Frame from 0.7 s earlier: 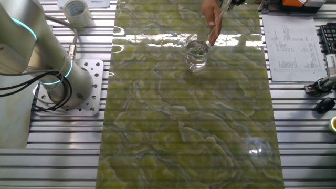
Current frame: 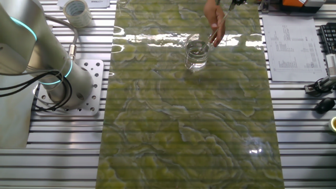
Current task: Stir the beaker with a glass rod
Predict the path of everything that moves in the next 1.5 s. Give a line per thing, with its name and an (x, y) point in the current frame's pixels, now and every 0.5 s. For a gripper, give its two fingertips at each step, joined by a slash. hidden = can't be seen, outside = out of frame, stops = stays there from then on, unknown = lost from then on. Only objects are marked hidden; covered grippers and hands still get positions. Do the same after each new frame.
gripper: (219, 5)/(227, 9) (223, 7)/(226, 9) (229, 18)/(229, 18) (231, 24)/(231, 24)

